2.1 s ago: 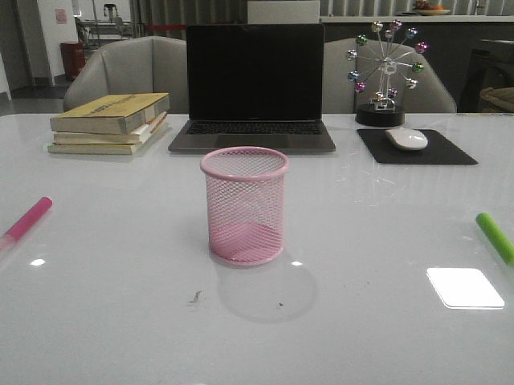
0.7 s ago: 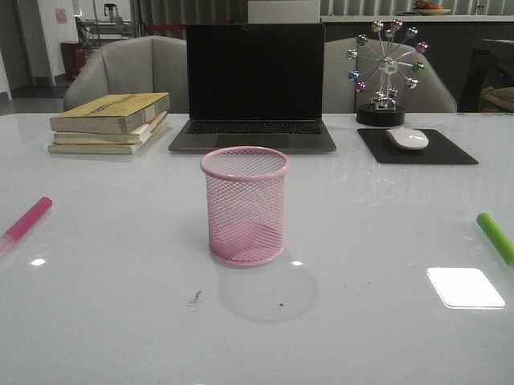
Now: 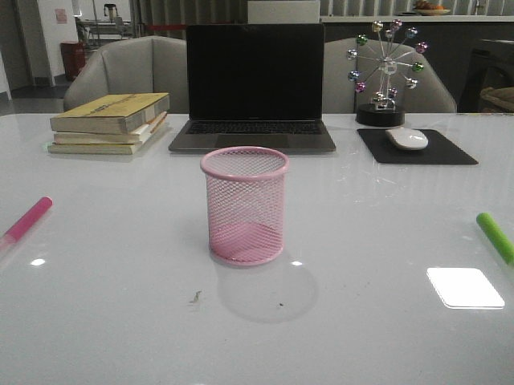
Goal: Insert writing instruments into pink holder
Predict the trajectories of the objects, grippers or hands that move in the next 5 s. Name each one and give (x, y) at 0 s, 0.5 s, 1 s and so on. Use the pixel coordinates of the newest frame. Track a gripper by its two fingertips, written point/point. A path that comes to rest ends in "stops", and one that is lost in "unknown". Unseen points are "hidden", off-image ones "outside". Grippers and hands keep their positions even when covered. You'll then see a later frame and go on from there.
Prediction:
green marker pen: (502, 245) (502, 245) (502, 245) (502, 245) (502, 245) (503, 245) (503, 245) (492, 224) (413, 128) (279, 49) (251, 126)
robot's right gripper: outside outside outside outside (507, 189)/outside (476, 225)/outside (472, 236)/outside (482, 224)/(509, 225) (398, 93)/(424, 92) outside (237, 89)/(261, 86)

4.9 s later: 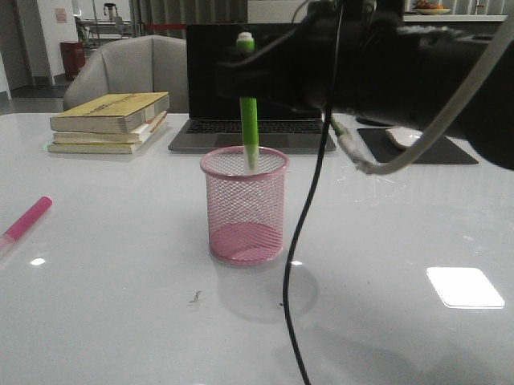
green marker pen: (249, 103) (255, 193) (243, 189) stops
pink marker pen: (22, 225) (22, 225) (22, 225) (22, 225) (22, 225) (22, 225) (22, 225) (22, 225) (18, 227) (13, 228) (10, 226)
robot's left gripper: outside outside outside outside outside outside outside outside/(24, 184) (7, 202)/(56, 202) (21, 211)/(67, 211) (33, 214)/(49, 214)
robot's right gripper: (239, 59)/(263, 57) (235, 133)/(270, 126) (327, 37)/(374, 31) outside outside stops

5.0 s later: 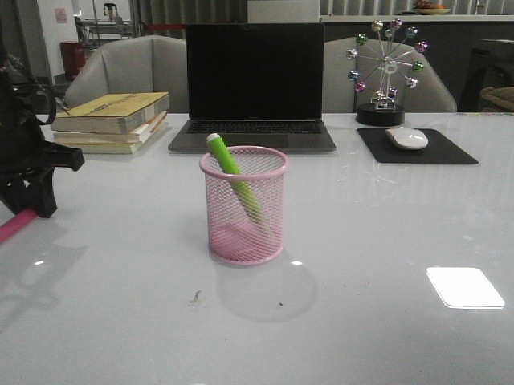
pink marker pen: (8, 230) (42, 142) (76, 53) (177, 61) (247, 112) (252, 192) (257, 191) (261, 191) stops
robot's left gripper: (33, 214)/(50, 214) (39, 157)/(55, 158) outside outside (255, 77)/(272, 79) (250, 111)/(280, 117) (211, 75)/(246, 79) (33, 49)/(65, 50) outside outside outside

